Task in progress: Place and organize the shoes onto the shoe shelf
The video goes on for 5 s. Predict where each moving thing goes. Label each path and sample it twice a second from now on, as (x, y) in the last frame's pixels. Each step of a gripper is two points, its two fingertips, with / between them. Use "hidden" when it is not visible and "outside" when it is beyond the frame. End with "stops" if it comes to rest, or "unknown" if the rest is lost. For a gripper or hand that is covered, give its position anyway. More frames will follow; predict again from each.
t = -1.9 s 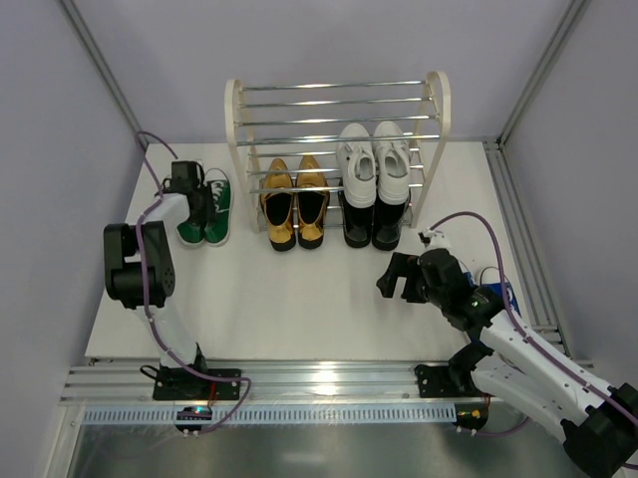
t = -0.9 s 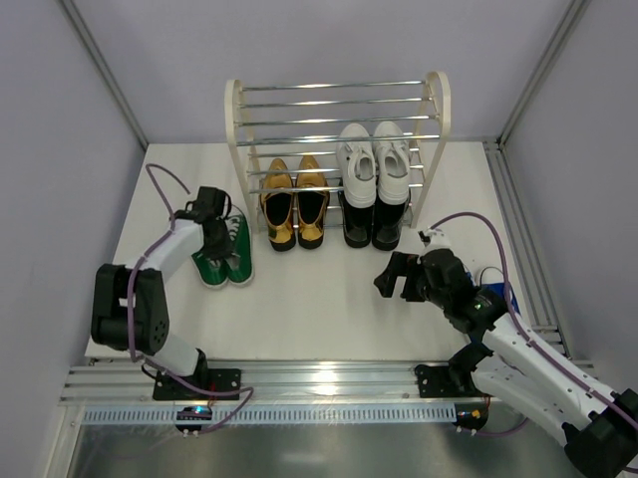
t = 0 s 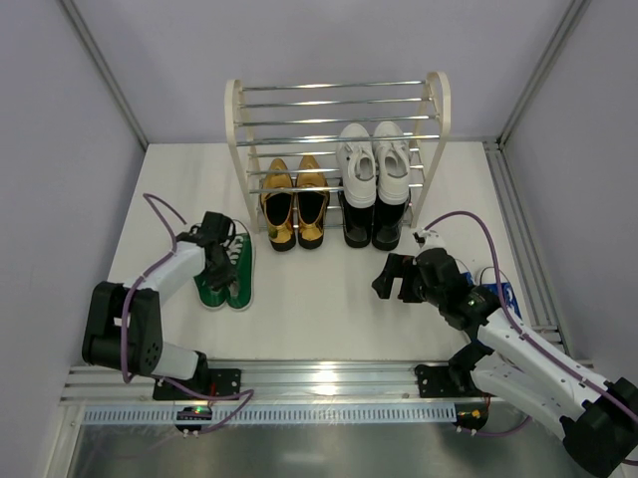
green canvas sneaker: (211, 266) (213, 281) (243, 276) (276, 241) (274, 202) (276, 174) (274, 159) (274, 154) (273, 159) stops
green canvas sneaker: (239, 265) (243, 278) (274, 280) (309, 256) (309, 216) (312, 185) (310, 167) stops
robot's left gripper: (227, 287)/(227, 287) (231, 299)/(231, 299) (252, 320)/(252, 320) (286, 269)/(286, 269) (284, 237)/(284, 237) (288, 205)/(288, 205) (289, 187)/(290, 187) (289, 182)/(289, 182) (282, 176)/(301, 176) (269, 148)/(295, 146) (273, 162)/(307, 162)
robot's right gripper: (374, 285)/(404, 287) (374, 285)/(404, 286) (376, 283)/(405, 285) (385, 286)/(416, 288) (387, 285)/(418, 288) (387, 285)/(418, 288) (391, 286)/(422, 288) (391, 287)/(423, 289) (392, 287)/(423, 290) (392, 287)/(424, 290) (411, 270)/(446, 279)

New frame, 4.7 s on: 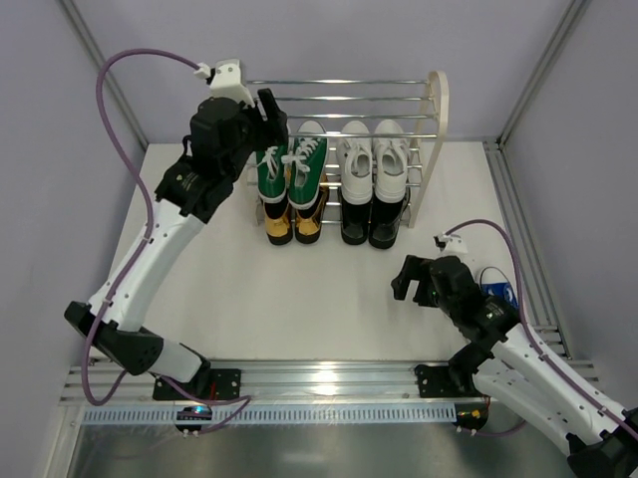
blue canvas sneaker: (468, 305) (468, 305) (468, 305) (468, 305) (467, 304) (461, 301) (451, 296) (450, 296) (450, 296) (442, 294) (441, 294)
blue canvas sneaker: (503, 313) (503, 313) (503, 313) (503, 313) (501, 312) (494, 310) (486, 308) (486, 307) (485, 307) (477, 302) (476, 301)
robot's left gripper: (255, 120)/(284, 116) (280, 211)/(314, 215) (269, 255)/(299, 260) (270, 265)/(299, 270) (271, 267)/(300, 272) (270, 267)/(298, 272) (270, 269)/(297, 273) (265, 272)/(292, 277) (261, 272)/(286, 277) stops
robot's right gripper: (394, 283)/(427, 287) (443, 259)/(478, 275) (486, 273)/(513, 301) (477, 287)/(500, 316) (478, 288)/(497, 313) (482, 297)/(482, 298) (467, 270)/(481, 284) (484, 271)/(511, 299) (462, 279)/(487, 304) (447, 265)/(469, 289) (446, 271)/(471, 294)

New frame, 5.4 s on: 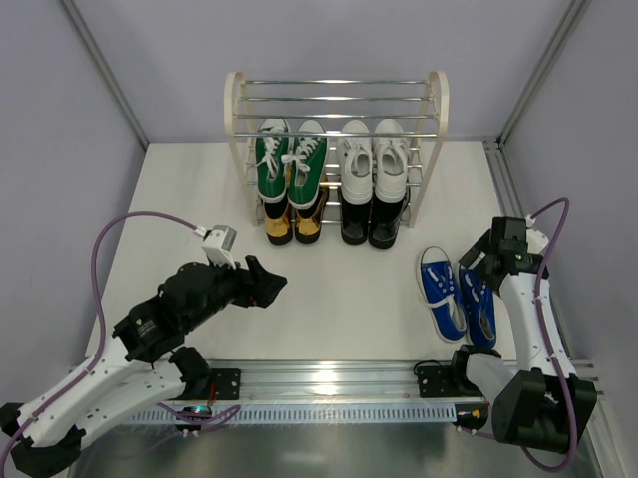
blue canvas sneaker: (441, 294) (441, 294) (441, 294) (440, 294) (435, 284) (402, 301) (358, 326) (313, 312) (298, 308) stops
blue canvas sneaker: (477, 302) (477, 302) (477, 302) (475, 300) (468, 297) (434, 308) (389, 320) (345, 305) (330, 300) stops
robot's left gripper: (260, 275)/(286, 279) (261, 276)/(286, 279) (262, 277)/(286, 282) (261, 278)/(286, 282) (261, 278)/(285, 282) (256, 278)/(282, 282) (245, 270)/(272, 272) (236, 272)/(264, 273) (240, 271)/(267, 272) (245, 268)/(272, 269) (248, 266)/(275, 267)
robot's right gripper: (469, 269)/(499, 294) (451, 268)/(482, 287) (440, 272)/(472, 287) (445, 285)/(454, 288) (448, 283)/(449, 283) (439, 278)/(440, 278) (368, 318)/(369, 318) (307, 292)/(316, 290) (307, 289)/(333, 282) (372, 346)/(372, 346) (364, 346)/(364, 346)

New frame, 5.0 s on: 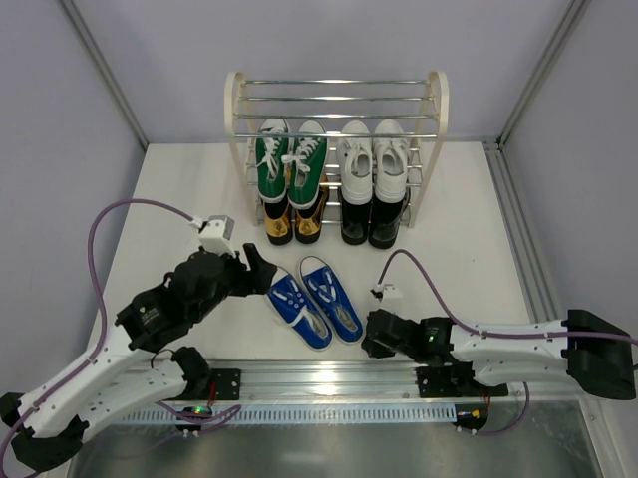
blue canvas sneaker: (298, 308) (298, 308) (297, 308) (297, 308) (297, 308) (297, 308) (300, 311) (305, 322) (326, 302) (310, 199) (317, 123)
blue canvas sneaker: (330, 300) (327, 296) (325, 293) (325, 293) (325, 293) (325, 293) (327, 296) (331, 303) (355, 285) (347, 171) (365, 104)
robot's left gripper: (248, 266)/(275, 267) (245, 266)/(271, 266) (244, 267)/(270, 267) (243, 268)/(269, 267) (236, 270)/(262, 270) (235, 270)/(261, 270) (235, 270)/(261, 269) (232, 270)/(259, 270) (229, 271)/(256, 270) stops
robot's right gripper: (364, 346)/(364, 346) (360, 338)/(360, 338) (354, 336)/(360, 335) (326, 331)/(357, 313) (318, 322)/(342, 304) (319, 327)/(327, 320) (323, 323)/(324, 323) (332, 316)/(333, 316) (354, 299)/(354, 299) (356, 202)/(356, 201) (356, 105)/(356, 105)

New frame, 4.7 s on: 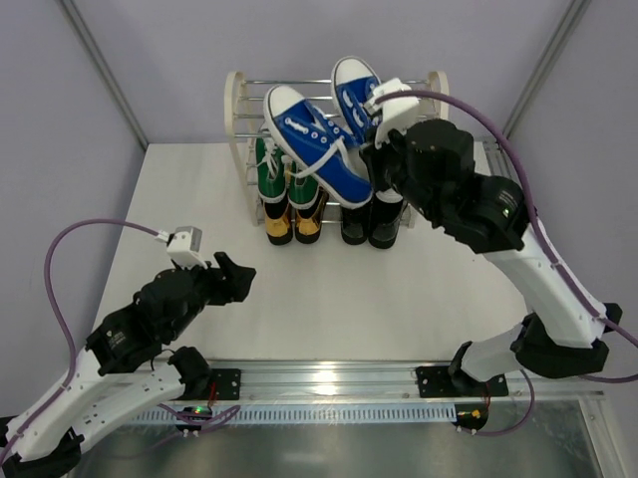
blue canvas sneaker: (318, 146) (317, 107) (316, 73) (311, 83) (306, 96) (306, 96) (307, 96) (308, 96) (307, 96) (311, 96) (316, 98)
blue canvas sneaker: (365, 116) (365, 94) (364, 76) (360, 85) (360, 93) stops
robot's left gripper: (228, 271)/(254, 270) (223, 272)/(248, 271) (220, 273)/(245, 272) (214, 276)/(239, 274) (208, 273)/(234, 271) (242, 145)/(242, 145) (265, 74)/(265, 74) (272, 86)/(272, 86) (281, 92)/(281, 92) (295, 91)/(295, 91) (286, 91)/(286, 91)
robot's right gripper: (362, 151)/(362, 151) (350, 94)/(350, 94) (349, 88)/(349, 88) (343, 94)/(343, 94) (335, 63)/(368, 65) (423, 53)/(423, 53) (389, 86)/(389, 86) (387, 85)/(387, 85) (378, 94)/(378, 94) stops

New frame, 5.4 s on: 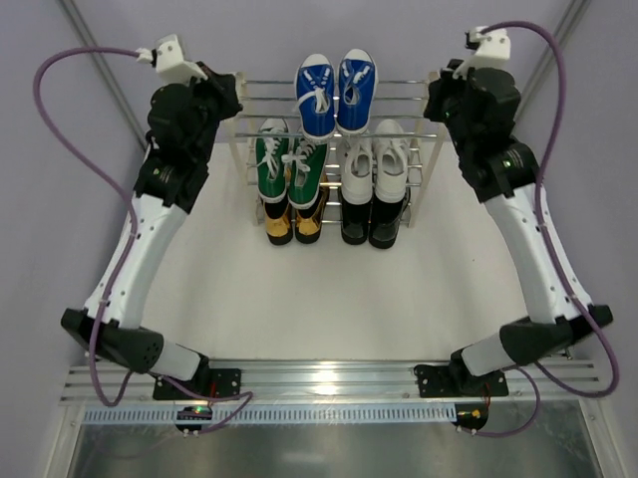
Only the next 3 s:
robot's left gripper: (233, 78)/(233, 78) (250, 186)/(250, 186) (263, 224)/(263, 224) (260, 227)/(260, 227) (243, 233)/(260, 230) (230, 242)/(258, 241) (225, 237)/(253, 238)
robot's right gripper: (430, 85)/(430, 85) (382, 212)/(382, 212) (327, 215)/(327, 215) (299, 205)/(299, 205) (333, 227)/(354, 215) (392, 244)/(425, 225) (419, 251)/(450, 231)

